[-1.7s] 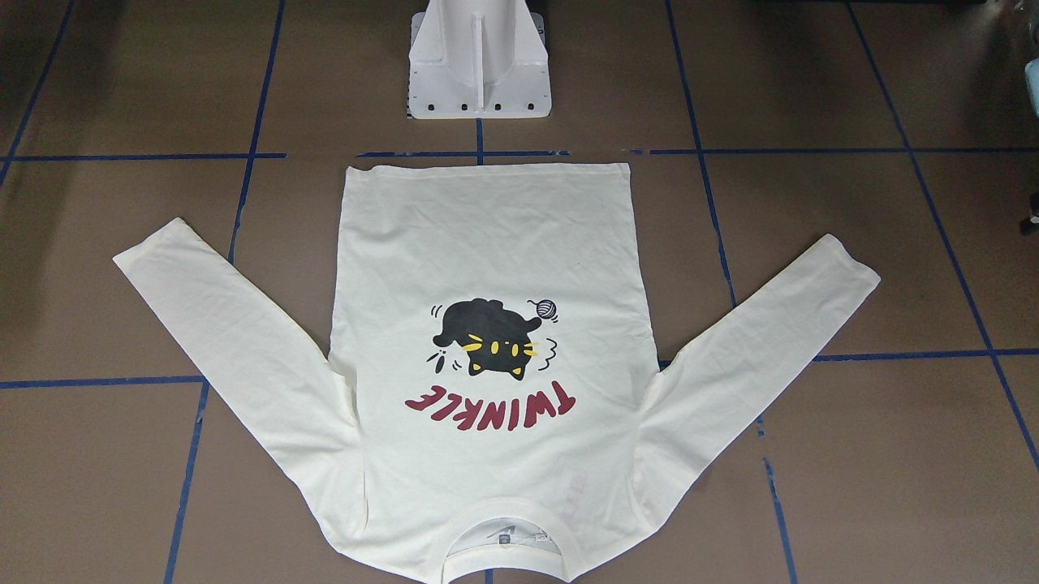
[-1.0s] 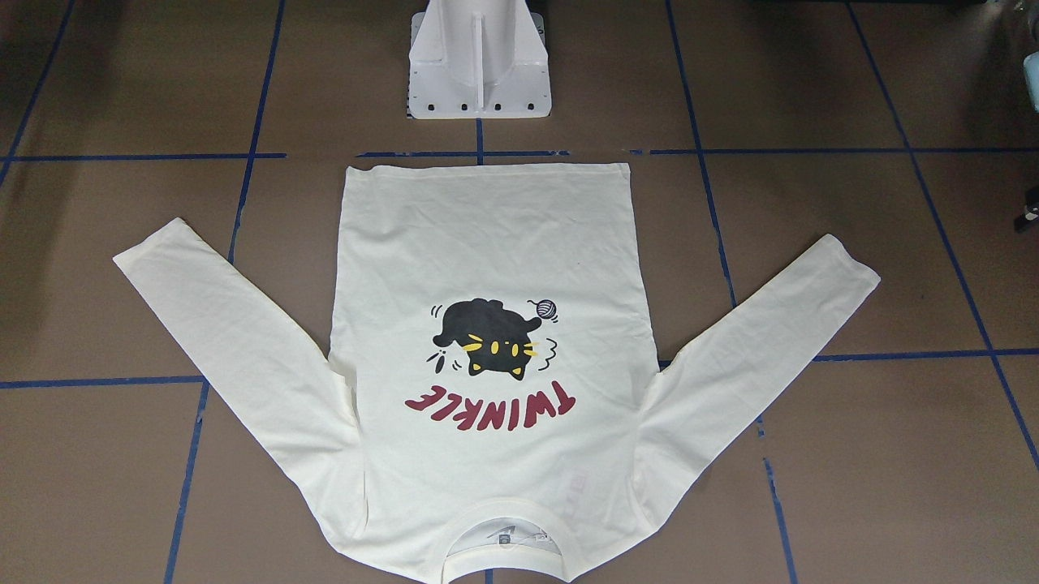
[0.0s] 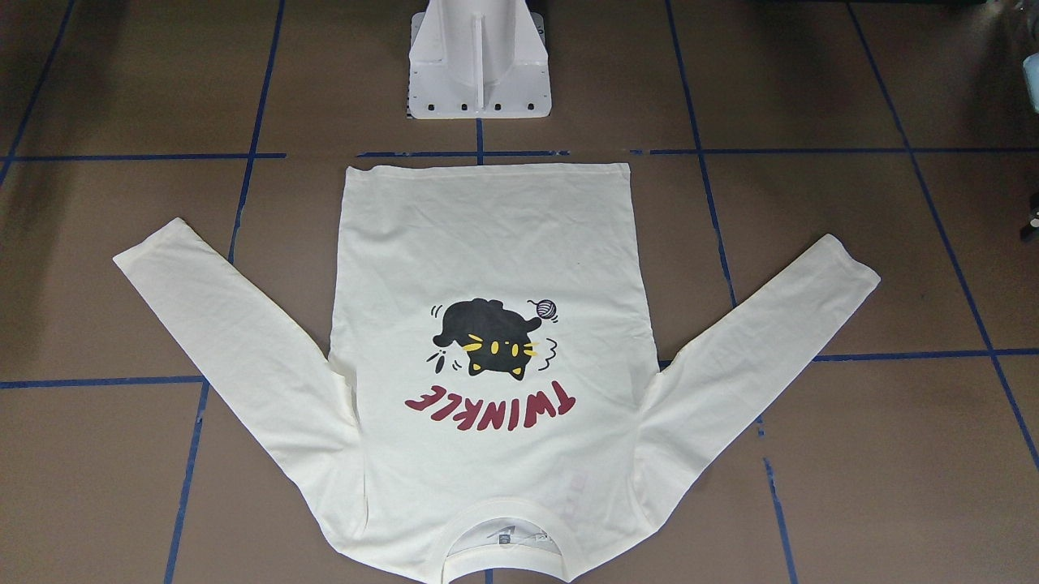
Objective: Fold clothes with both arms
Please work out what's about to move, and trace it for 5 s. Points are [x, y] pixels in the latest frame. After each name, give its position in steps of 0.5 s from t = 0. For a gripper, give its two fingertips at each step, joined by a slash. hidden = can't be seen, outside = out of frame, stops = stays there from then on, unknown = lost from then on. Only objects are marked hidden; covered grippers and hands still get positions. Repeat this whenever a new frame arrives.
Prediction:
robot's right gripper: outside outside [47, 236]/outside [125, 246]/[89, 246] [133, 251]/[106, 251] [132, 253]/[106, 252] [132, 255]/[105, 255] [134, 259]/[108, 259] [140, 268]/[116, 268] [129, 268]/[127, 268] [150, 251]/[149, 251]

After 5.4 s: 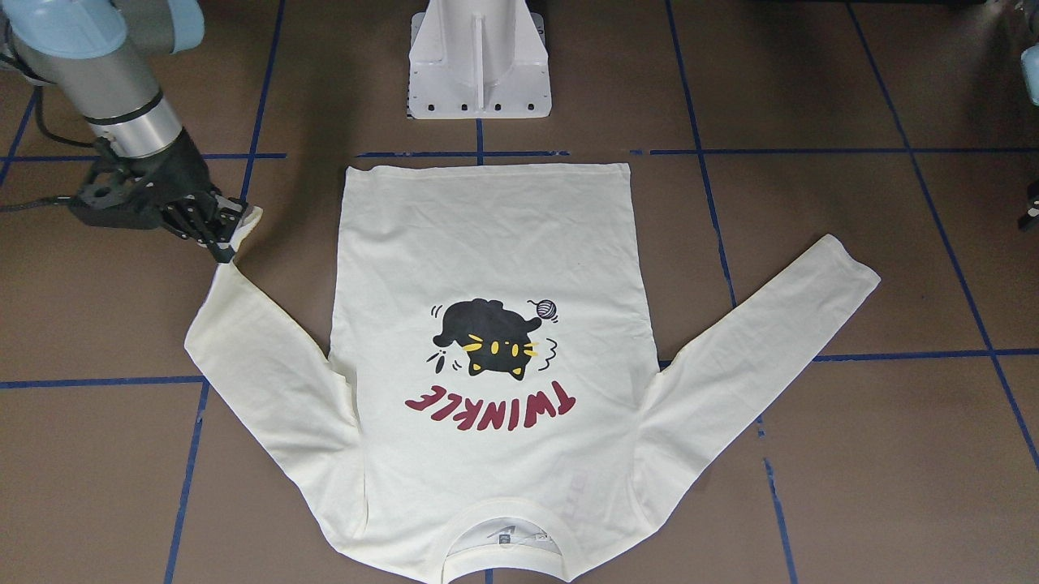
white long-sleeved cat-print shirt: [500, 373] [509, 373] [519, 373] stops
robot's left gripper: outside/[1023, 228] outside/[1022, 224] outside/[1021, 223] outside/[1016, 220] outside/[1015, 222] outside/[1029, 252] outside/[996, 238] [967, 250]/[901, 218] [900, 241]/[845, 212] [885, 255]/[835, 227] [866, 255]/[819, 227]
robot's right gripper: [225, 258]/[224, 258] [347, 257]/[345, 257] [509, 308]/[508, 308] [615, 345]/[614, 344] [671, 350]/[632, 344] [639, 360]/[555, 338] [402, 396]/[313, 383] [123, 382]/[28, 392] [16, 321]/outside [9, 308]/outside [8, 308]/outside

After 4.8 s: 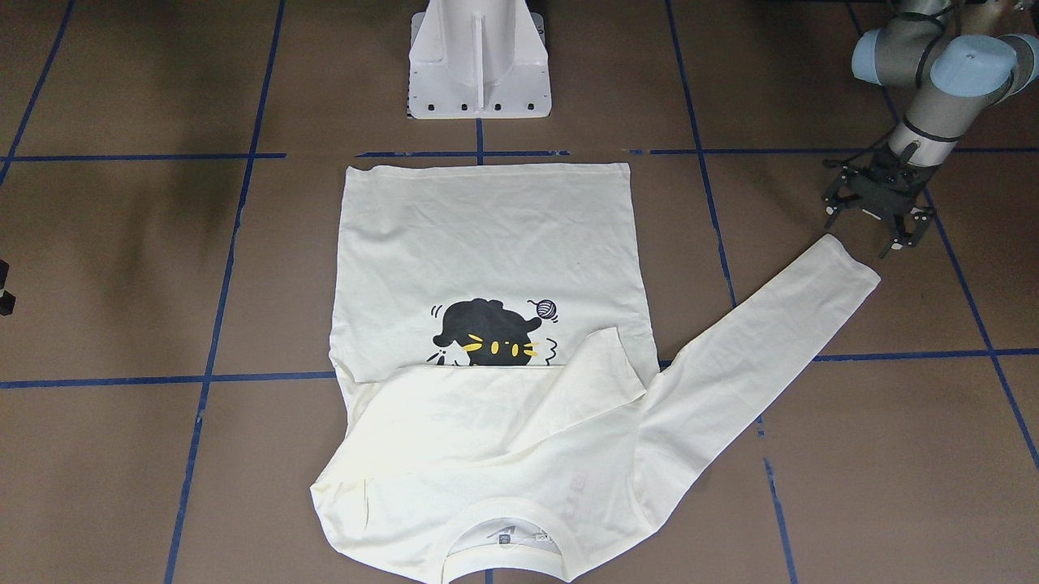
white long-sleeved cat-print shirt: [524, 373] [524, 373] [524, 373] [524, 373] [520, 374] [514, 375] [509, 376] [498, 373] stops
robot's left gripper: [872, 255]/[824, 228] [858, 254]/[816, 228] [852, 253]/[817, 231] [835, 247]/[829, 244] [822, 253]/[822, 252] [820, 312]/[819, 312] [718, 346]/[717, 346] [476, 342]/[475, 342] [402, 339]/[401, 339] [371, 327]/[334, 315] [432, 348]/[366, 316]
robot's right gripper: [9, 307]/outside [8, 308]/outside [7, 307]/outside [8, 307]/outside [7, 307]/outside [4, 306]/outside outside outside outside outside [47, 313]/outside

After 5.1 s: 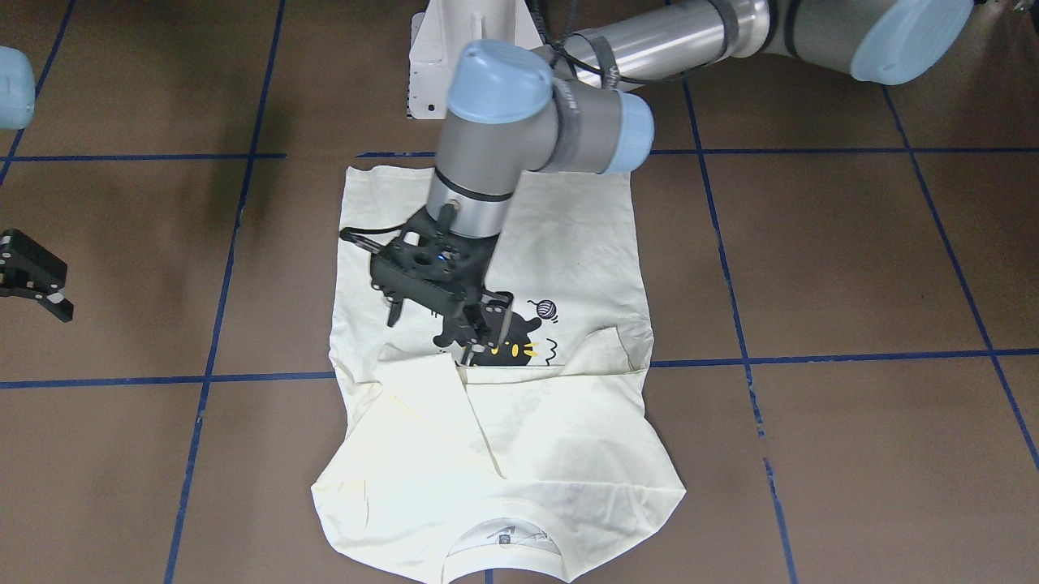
robot's left gripper: [461, 358]/[395, 324] [660, 417]/[594, 371] [808, 442]/[739, 389] [835, 440]/[765, 388] [837, 439]/[768, 387] [838, 439]/[768, 387] [837, 438]/[768, 386] [838, 438]/[768, 386] [834, 436]/[764, 385] stops
robot's right gripper: [69, 316]/outside [250, 327]/[167, 352] [374, 331]/[306, 347] [443, 343]/[388, 358] [472, 355]/[428, 369] [465, 357]/[433, 367] [457, 357]/[431, 366] [428, 384]/[428, 385] [386, 427]/[385, 428] [368, 453]/[367, 453] [377, 457]/[350, 463]

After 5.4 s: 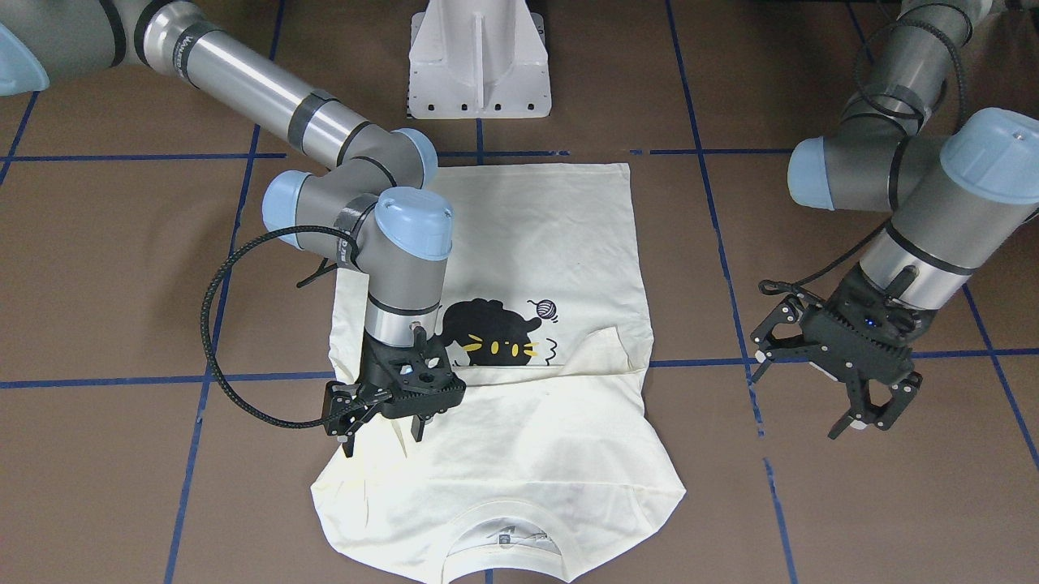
robot's left gripper: [828, 433]/[758, 381] [827, 432]/[756, 380] [824, 429]/[753, 379] [824, 424]/[753, 373] [824, 422]/[753, 372] [782, 374]/[714, 332] [688, 256]/[632, 229] [628, 193]/[582, 179] [630, 179]/[599, 174] stops
robot's right gripper: [409, 442]/[353, 454] [404, 414]/[356, 431] [384, 403]/[353, 417] [359, 412]/[326, 428] [325, 418]/[285, 436] [344, 358]/[275, 378] [350, 254]/[292, 255] [370, 172]/[324, 168] [374, 162]/[328, 157] stops

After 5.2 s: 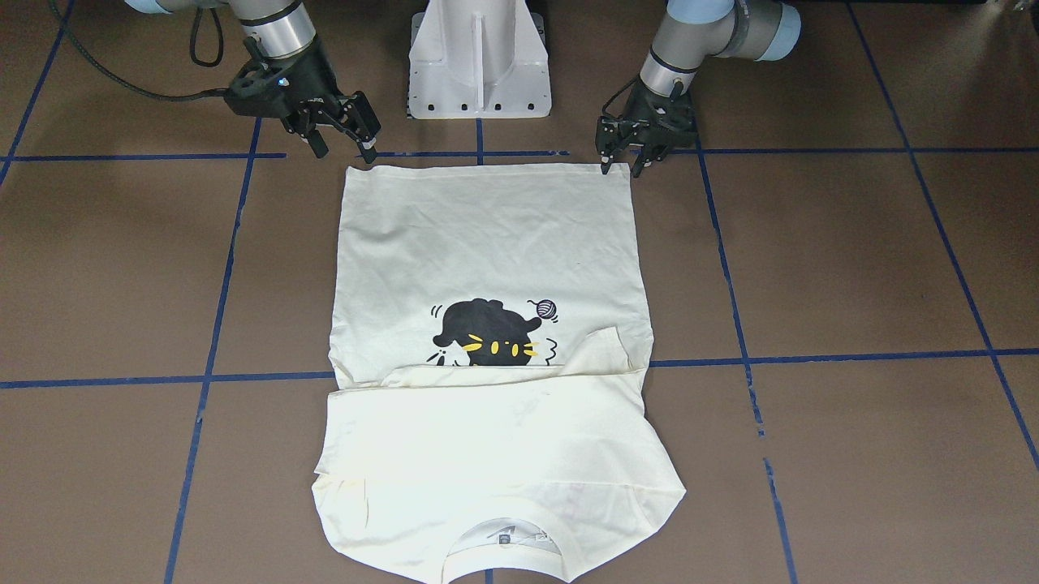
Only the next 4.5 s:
robot's left gripper: [632, 176]/[603, 172] [628, 174]/[604, 171] [615, 172]/[614, 172] stops
robot's right gripper: [372, 163]/[327, 158] [371, 163]/[326, 158] [365, 164]/[324, 158] [354, 159]/[319, 150] [360, 157]/[333, 150] [360, 165]/[338, 160] [357, 175]/[338, 170] [363, 179]/[347, 175] [365, 184]/[355, 182] [354, 184]/[353, 184]

